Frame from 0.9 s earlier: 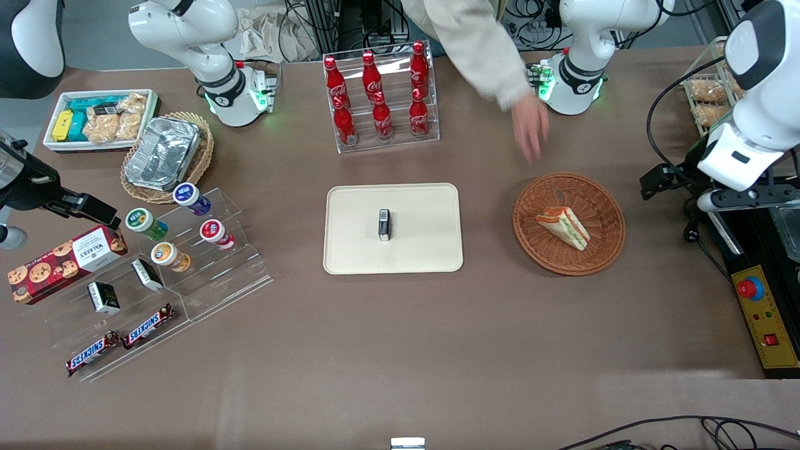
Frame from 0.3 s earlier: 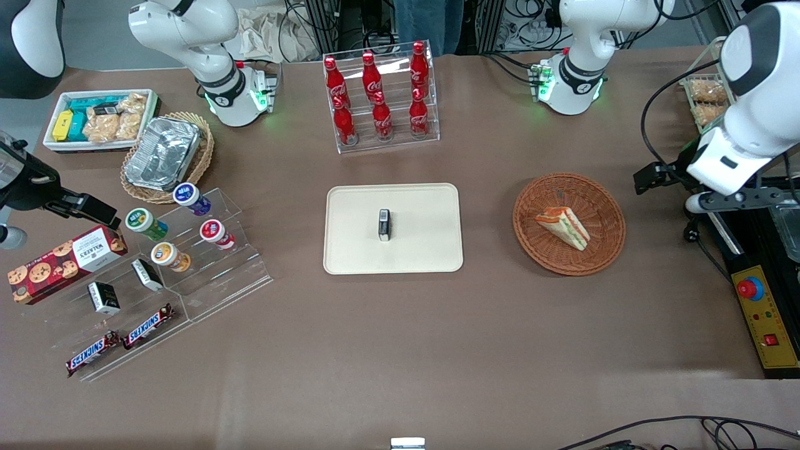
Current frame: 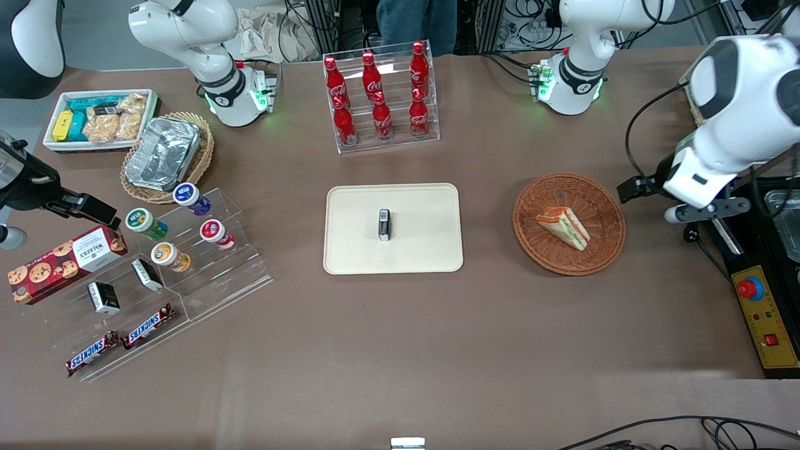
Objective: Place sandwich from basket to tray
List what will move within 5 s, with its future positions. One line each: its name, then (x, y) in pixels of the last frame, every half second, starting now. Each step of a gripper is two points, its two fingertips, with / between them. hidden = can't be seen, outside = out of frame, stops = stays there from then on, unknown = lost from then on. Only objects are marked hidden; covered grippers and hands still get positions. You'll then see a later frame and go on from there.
wrapped triangular sandwich: (565, 226) (565, 226) (565, 226) (565, 226) (565, 226) (565, 226) (565, 231) (576, 223) (591, 213) (570, 213) (534, 220)
gripper: (622, 199)/(662, 193) (593, 208)/(624, 195) (576, 220)/(600, 200) (568, 233)/(586, 209) (563, 236)/(580, 212) (555, 233)/(568, 213) (559, 229)/(565, 222) (570, 222)/(574, 217) (590, 208)/(594, 203) (580, 202)/(586, 199) (521, 207)/(527, 204)

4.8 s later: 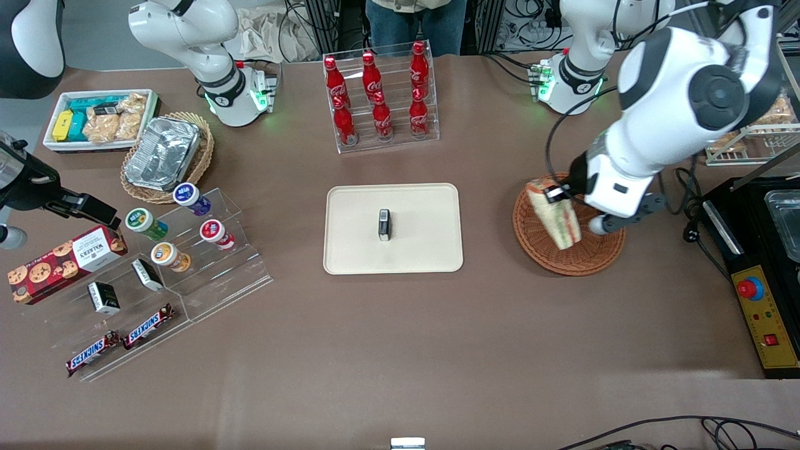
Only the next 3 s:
wrapped triangular sandwich: (555, 214) (507, 227) (458, 241) (443, 241) (432, 240) stops
gripper: (550, 202)/(556, 199) (483, 216)/(489, 215) (444, 225)/(450, 224) (424, 227)/(429, 226) (423, 226)/(432, 225) (455, 227)/(490, 222) (562, 224)/(602, 213)

